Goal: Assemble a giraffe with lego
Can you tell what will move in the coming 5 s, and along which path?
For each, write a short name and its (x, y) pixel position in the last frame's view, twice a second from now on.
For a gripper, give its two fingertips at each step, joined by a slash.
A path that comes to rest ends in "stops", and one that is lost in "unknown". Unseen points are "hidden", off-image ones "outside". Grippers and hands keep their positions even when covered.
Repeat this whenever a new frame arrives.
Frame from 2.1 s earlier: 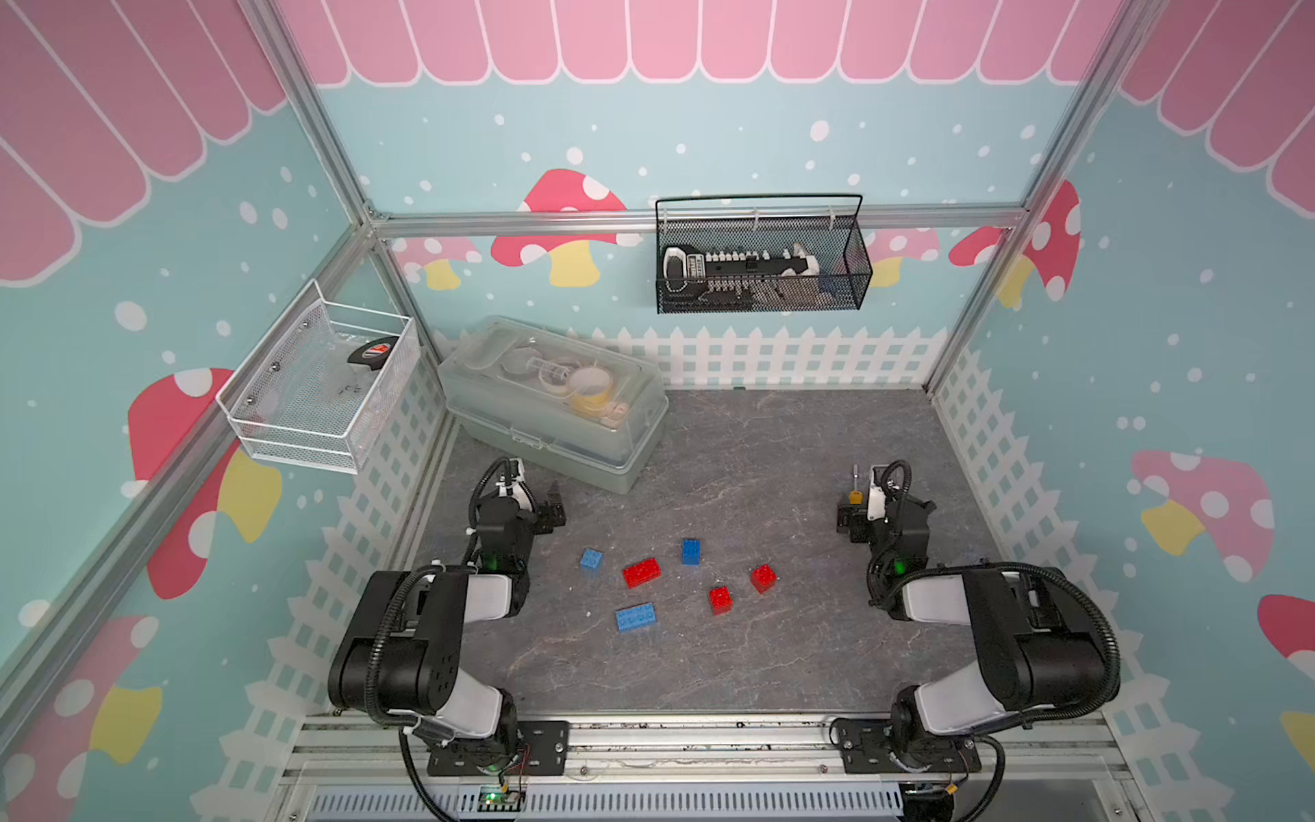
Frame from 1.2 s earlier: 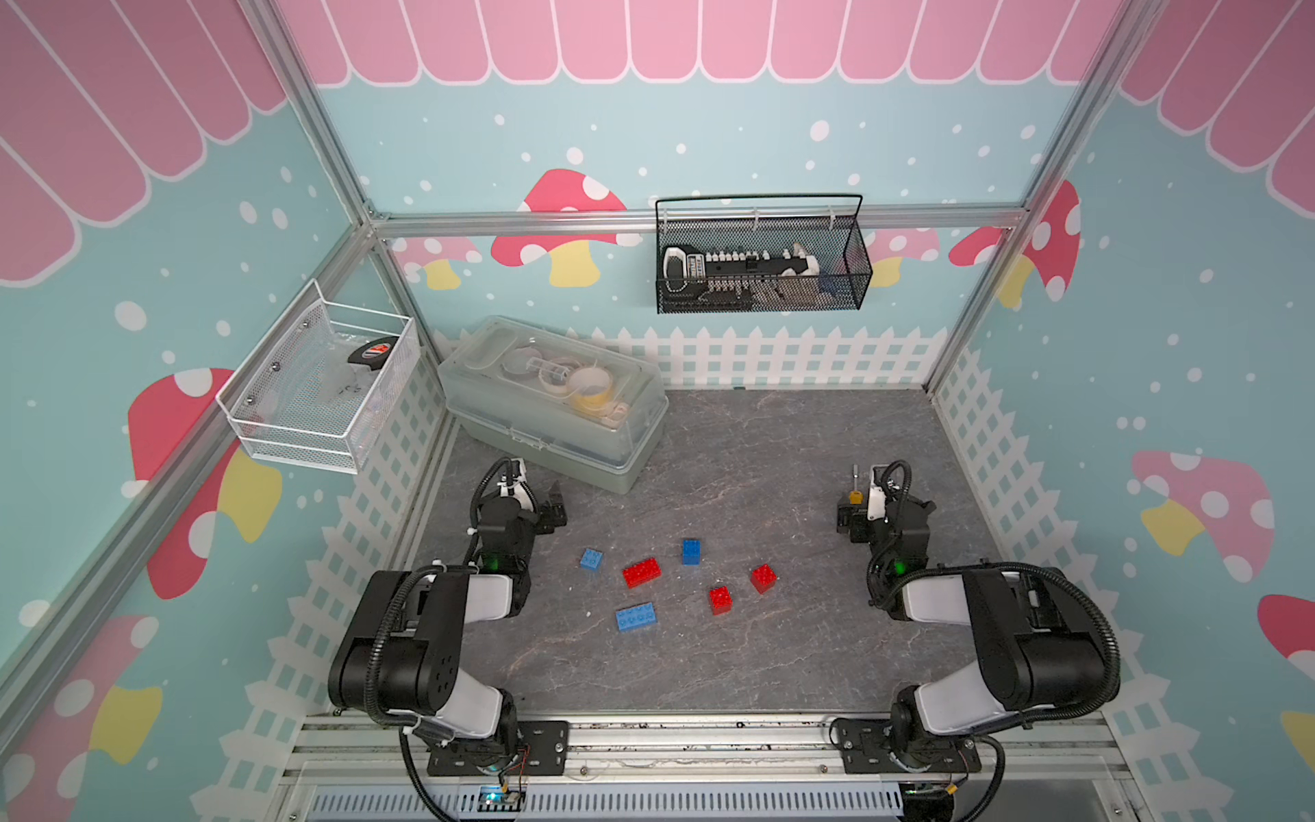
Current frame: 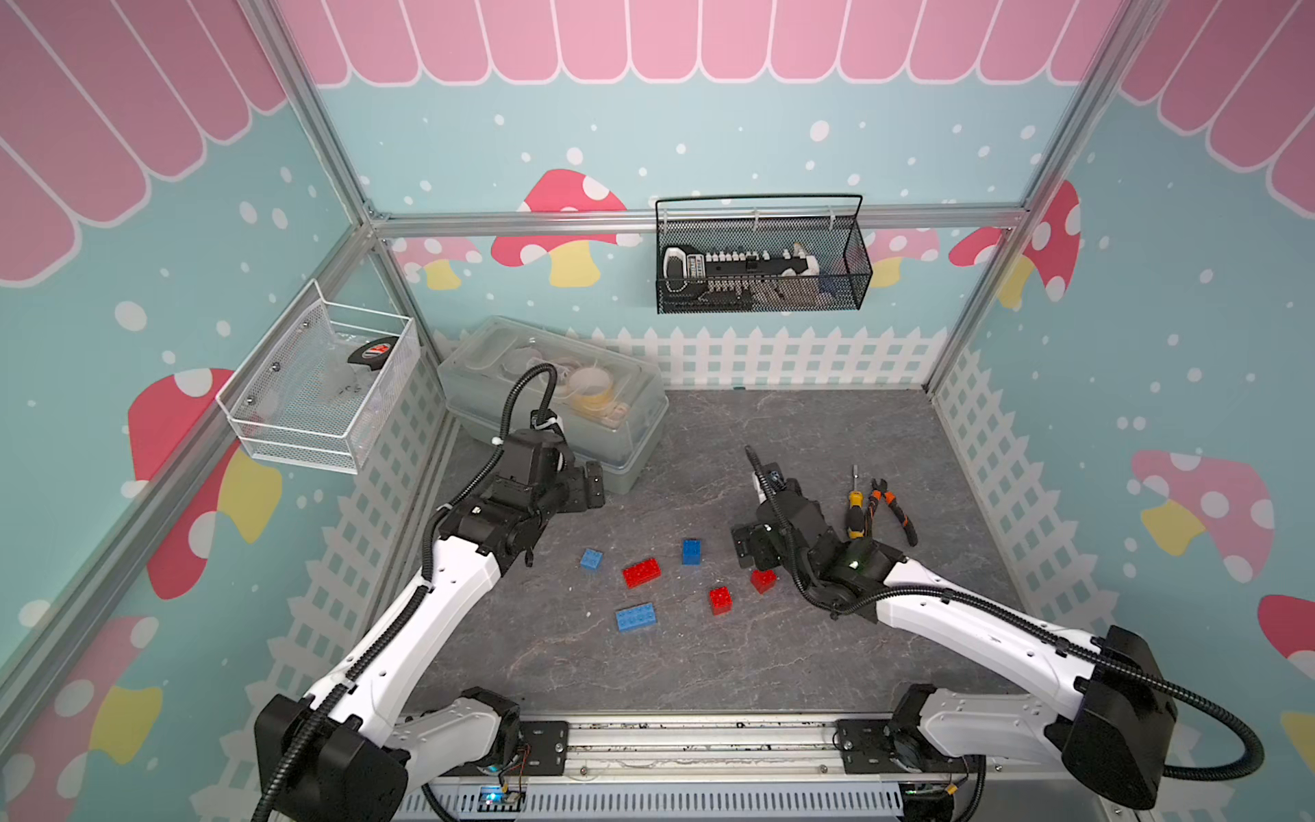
left gripper: (594, 471)/(602, 479) (600, 495)/(606, 503) (606, 503)/(610, 511) (608, 508)/(612, 516) (608, 508)/(612, 516) (615, 512)/(619, 521) (633, 524)/(637, 533) (646, 531)/(649, 540) (653, 536)/(655, 544) stops
right gripper: (738, 553)/(752, 536) (687, 599)/(691, 579) (657, 620)/(652, 596) (635, 628)/(627, 603) (637, 625)/(631, 606) (646, 621)/(640, 602) (678, 610)/(672, 591) (721, 601)/(714, 583) stops

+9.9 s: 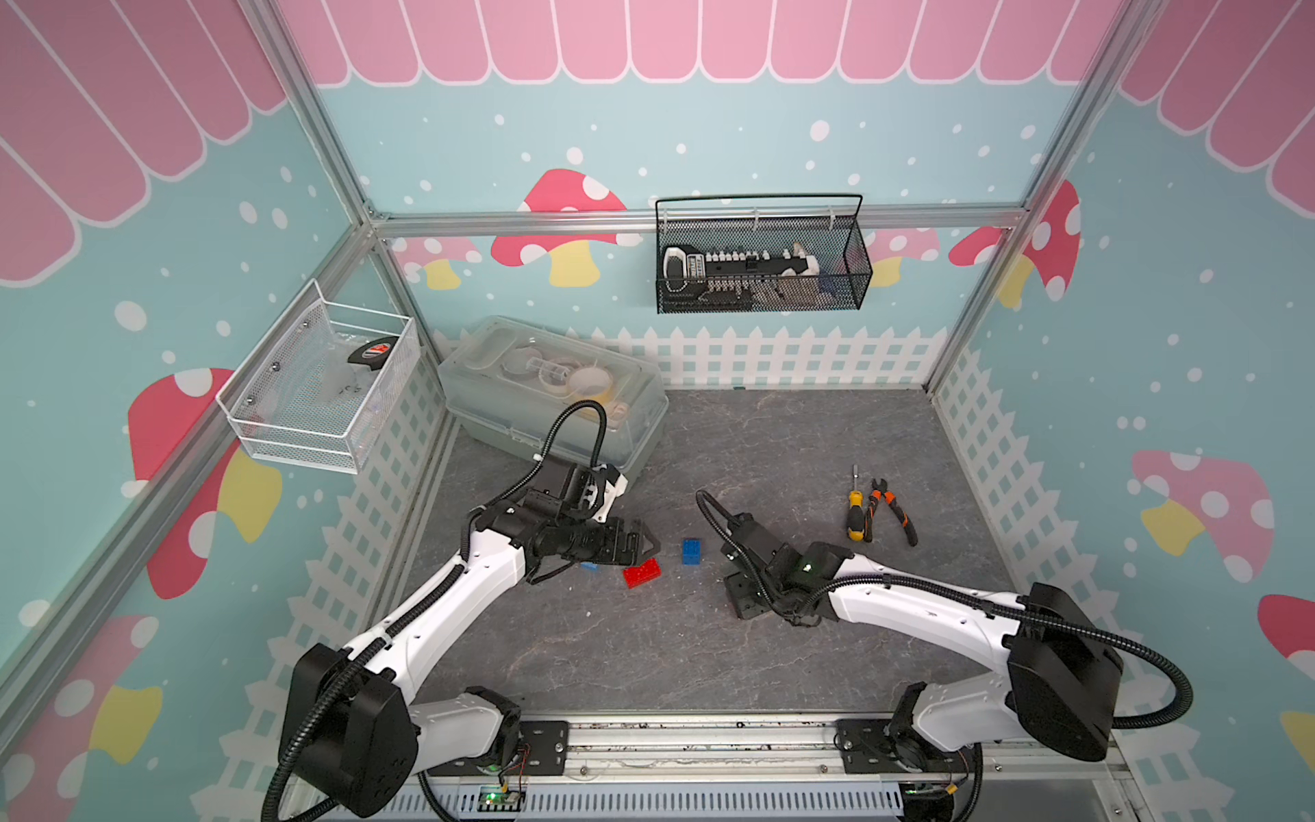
right gripper: (746, 606)/(740, 588) (748, 600)/(740, 582) (752, 594)/(744, 575) (752, 592)/(744, 574) (756, 593)/(748, 575) (756, 591)/(750, 573) (756, 589)/(751, 571) stops

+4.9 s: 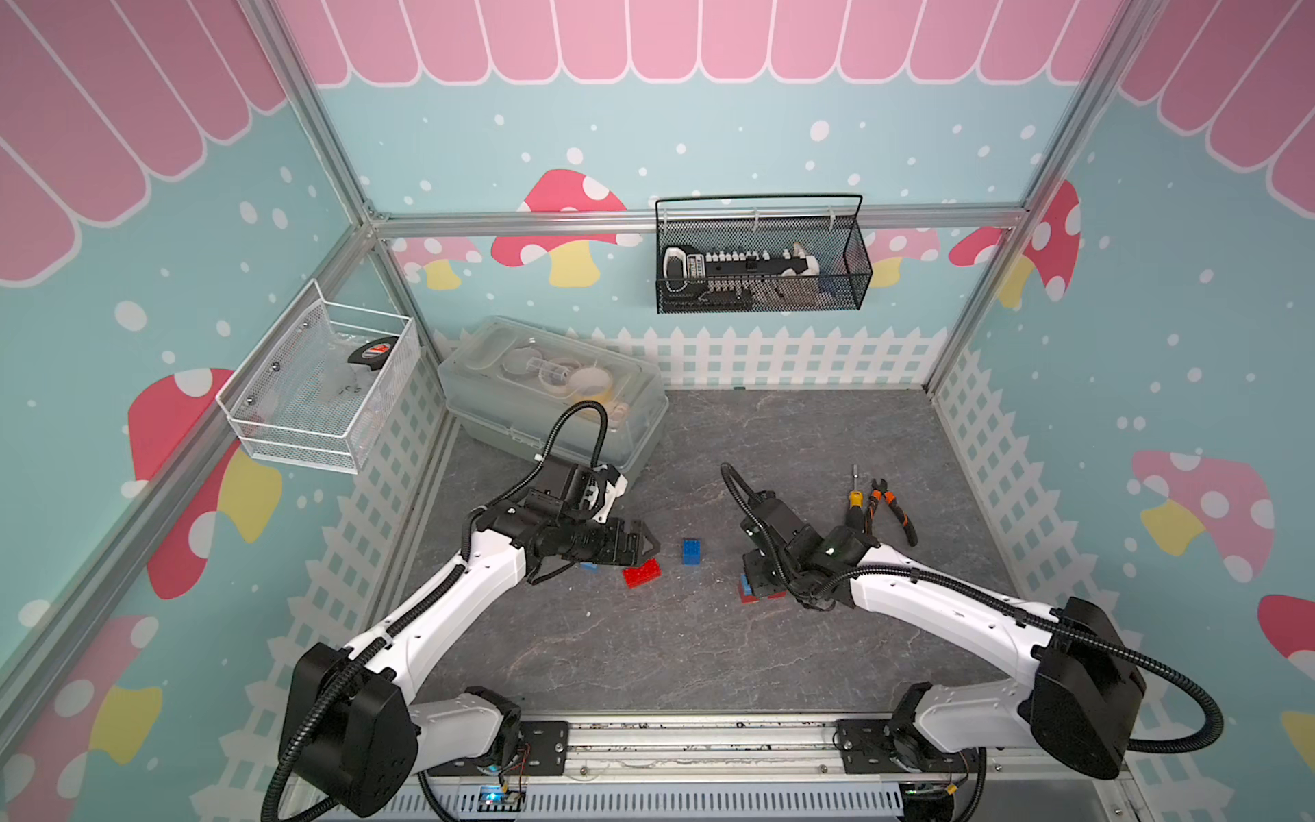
left gripper: (660, 543)/(662, 551) (660, 543)/(662, 551) (660, 543)/(662, 551) (655, 539)/(657, 547) (637, 529)/(639, 537) (631, 526)/(633, 534) (631, 526)/(633, 534) (631, 526)/(633, 534) (657, 540)/(660, 549) stops
right gripper: (760, 586)/(754, 561) (760, 592)/(754, 570) (757, 591)/(751, 569) (730, 578)/(724, 556) (695, 567)/(691, 543) (686, 563)/(684, 536) (688, 559)/(686, 540) (690, 555)/(688, 536) (717, 553)/(715, 534) (746, 575)/(744, 557) (748, 584)/(746, 565)

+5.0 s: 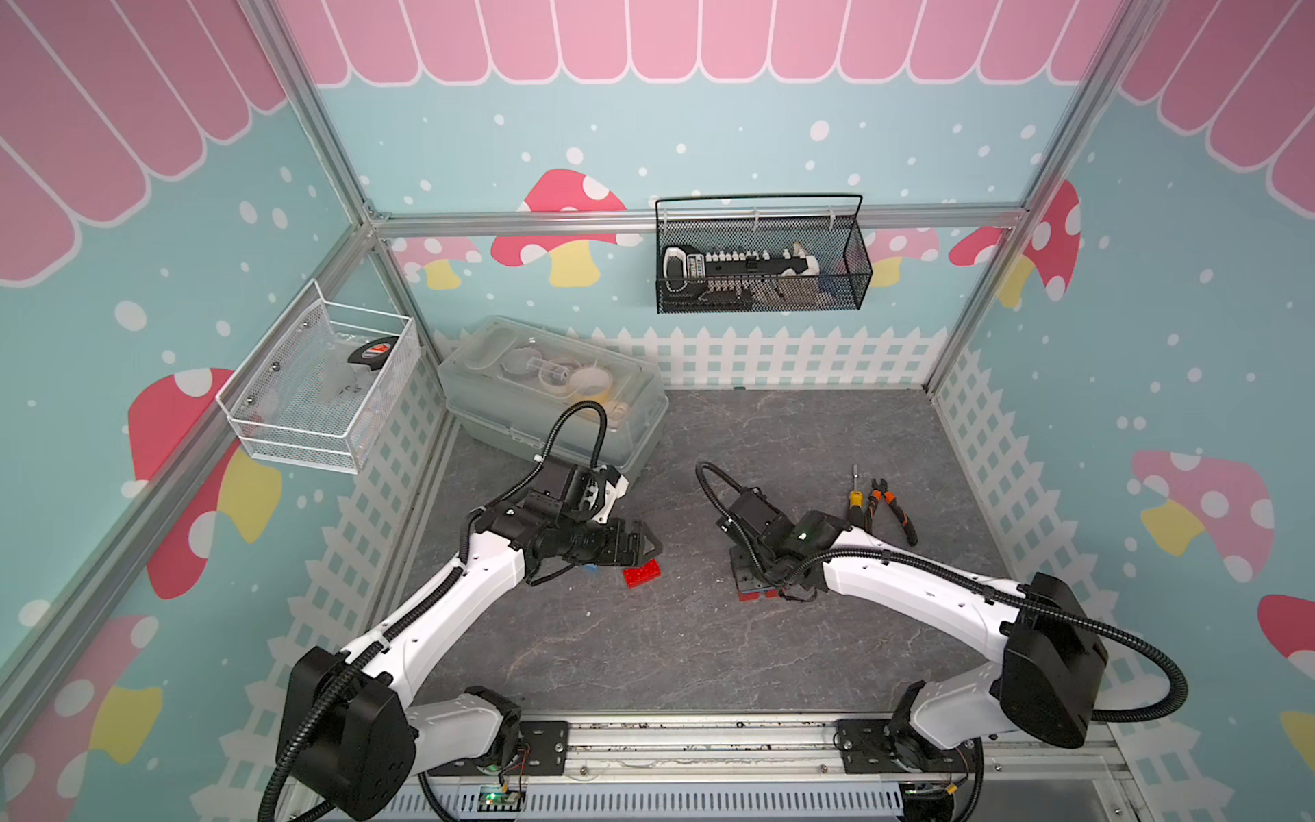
left gripper: (662, 545)/(664, 553) (662, 545)/(664, 553) (662, 545)/(664, 553) (662, 545)/(664, 553) (662, 545)/(664, 553) (662, 545)/(664, 553) (662, 545)/(664, 553) (658, 542)/(660, 550) (640, 529)/(642, 537) (617, 518)/(619, 526) (601, 516)/(603, 524)
right gripper: (748, 584)/(746, 565) (746, 585)/(744, 567) (746, 586)/(744, 567) (749, 586)/(747, 567) (748, 586)/(746, 567) (748, 586)/(746, 567) (748, 586)/(746, 567) (741, 582)/(737, 558) (709, 566)/(703, 542) (662, 580)/(652, 555) (641, 587)/(630, 562)

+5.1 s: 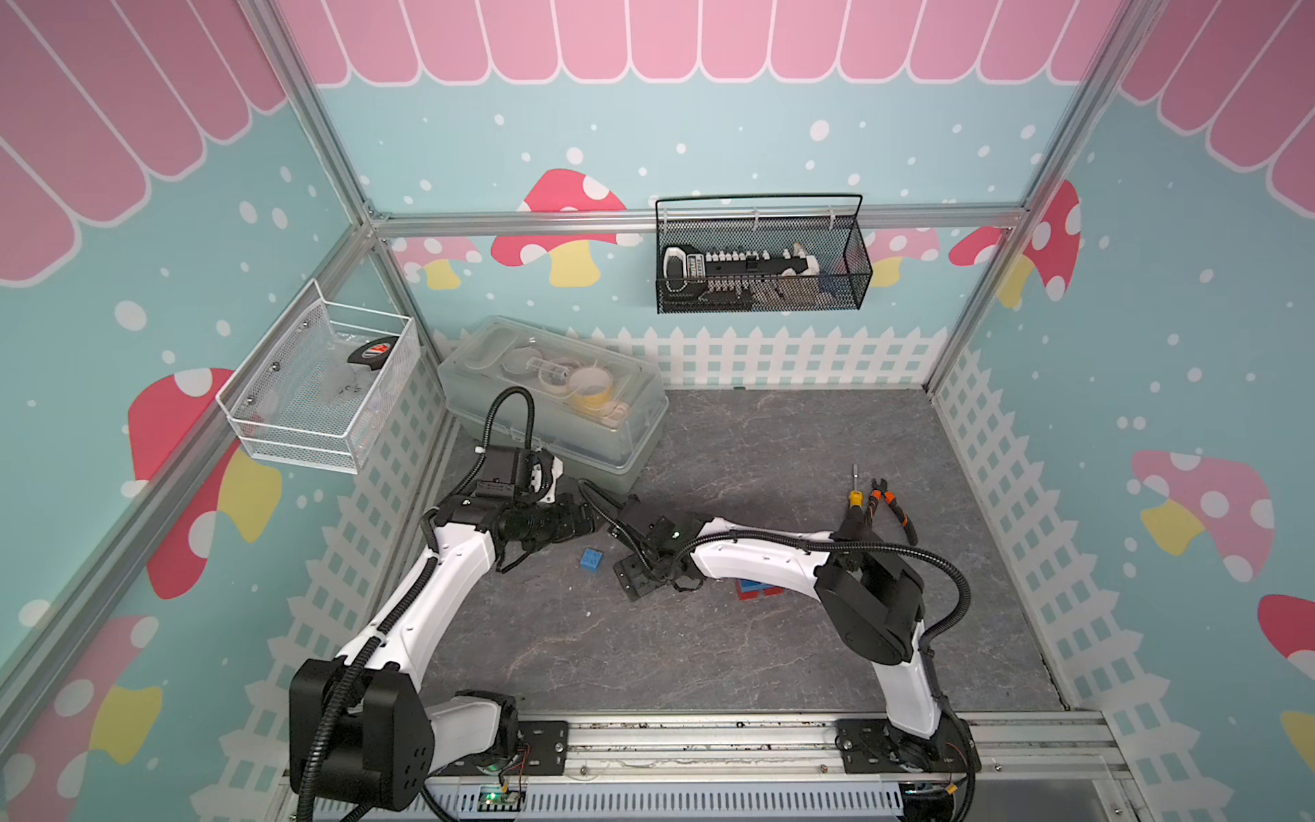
left gripper: (598, 516)/(600, 524) (598, 516)/(600, 524) (598, 516)/(600, 524) (598, 516)/(600, 524) (614, 518)/(616, 526) (617, 518)/(619, 526) (625, 522)/(627, 530) (643, 532)/(645, 540) stops
right gripper: (639, 588)/(627, 563) (639, 584)/(628, 565) (639, 584)/(629, 565) (641, 582)/(633, 563) (666, 580)/(657, 561) (668, 581)/(660, 563) (672, 576)/(664, 557) (687, 561)/(681, 543) (713, 563)/(706, 545) (735, 566)/(729, 547) (734, 569)/(727, 551)

